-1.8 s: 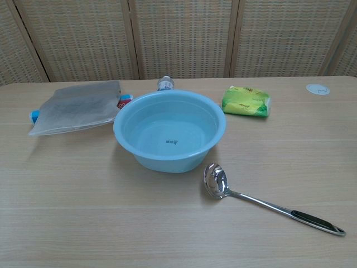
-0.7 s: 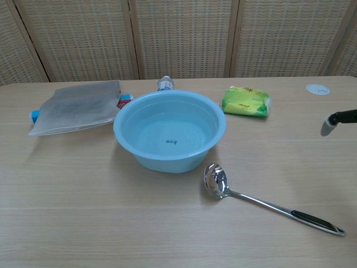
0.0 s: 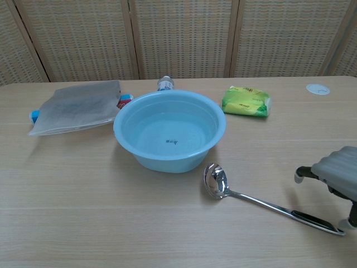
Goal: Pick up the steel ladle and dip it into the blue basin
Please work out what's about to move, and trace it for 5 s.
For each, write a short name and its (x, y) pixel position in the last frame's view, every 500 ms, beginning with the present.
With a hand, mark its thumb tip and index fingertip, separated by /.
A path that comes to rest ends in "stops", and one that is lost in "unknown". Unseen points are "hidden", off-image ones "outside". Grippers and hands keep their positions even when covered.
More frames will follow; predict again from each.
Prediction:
steel ladle with black grip: (264, 202) (260, 202) (259, 202) (259, 200) (259, 198) (259, 198) (259, 198) (257, 192) stops
five-fingered robot hand: (339, 223)/(298, 181) (326, 230)/(288, 186) (321, 232)/(284, 189) (316, 221)/(282, 179) (308, 197)/(280, 156) (301, 203)/(272, 160) (308, 218)/(276, 178) (310, 200)/(282, 160) (304, 194)/(287, 163) (295, 196)/(286, 175) (286, 194)/(280, 179)

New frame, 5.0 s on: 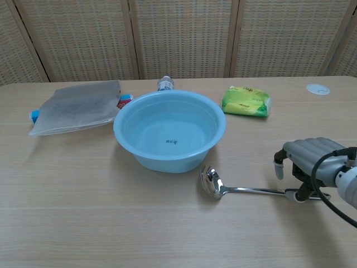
steel ladle with black grip: (257, 189) (257, 189) (257, 189) (257, 189) (258, 194) (266, 183) (283, 166) (271, 116) (238, 87) (208, 94) (208, 107)
five-fingered robot hand: (286, 194)/(280, 179) (287, 198)/(280, 183) (292, 197)/(287, 183) (293, 198)/(289, 188) (295, 196)/(291, 186) (313, 174)/(307, 165) (335, 148)/(328, 139) (322, 95)/(317, 87) (280, 66)/(276, 59) (239, 71)/(236, 66) (233, 80)/(229, 74)

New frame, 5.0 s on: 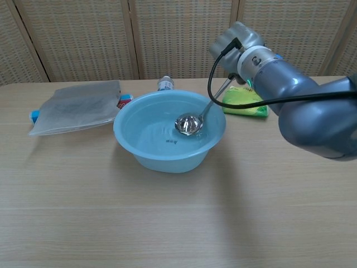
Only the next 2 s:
steel ladle with black grip: (208, 107) (201, 116) (192, 132) (196, 137) (205, 110)
five-fingered robot hand: (233, 80)/(229, 74) (223, 93)/(217, 88) (214, 108)/(209, 103) (225, 118)/(220, 111) (237, 89)/(232, 82)

